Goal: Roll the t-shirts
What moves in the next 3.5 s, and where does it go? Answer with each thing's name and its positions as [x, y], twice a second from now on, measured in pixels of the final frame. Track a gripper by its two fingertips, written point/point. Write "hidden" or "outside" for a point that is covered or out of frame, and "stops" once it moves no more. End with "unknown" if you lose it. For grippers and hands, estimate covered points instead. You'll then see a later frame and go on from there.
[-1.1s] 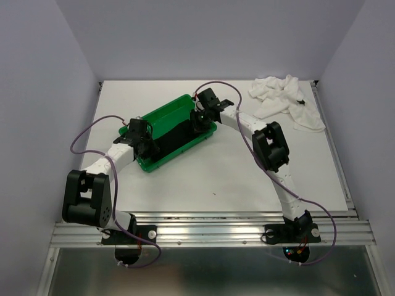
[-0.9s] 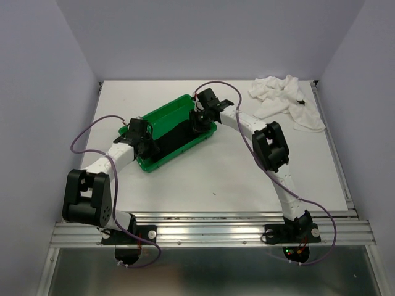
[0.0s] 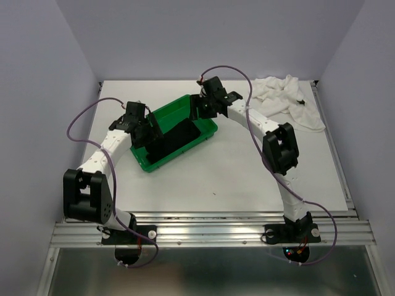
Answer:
robot's left gripper: [147, 143]/[162, 136] [166, 125]/[179, 119] [178, 131]/[191, 127] [176, 132]/[190, 128] [168, 117]/[184, 112] [182, 132]/[198, 130] [188, 160]/[204, 161] [191, 171]/[207, 173]
robot's right gripper: [189, 119]/[200, 118] [212, 124]/[228, 124] [237, 144]/[254, 146] [240, 146]/[258, 149] [248, 146]/[268, 151] [261, 148]/[279, 157] [266, 146]/[285, 156] [271, 150]/[290, 160]

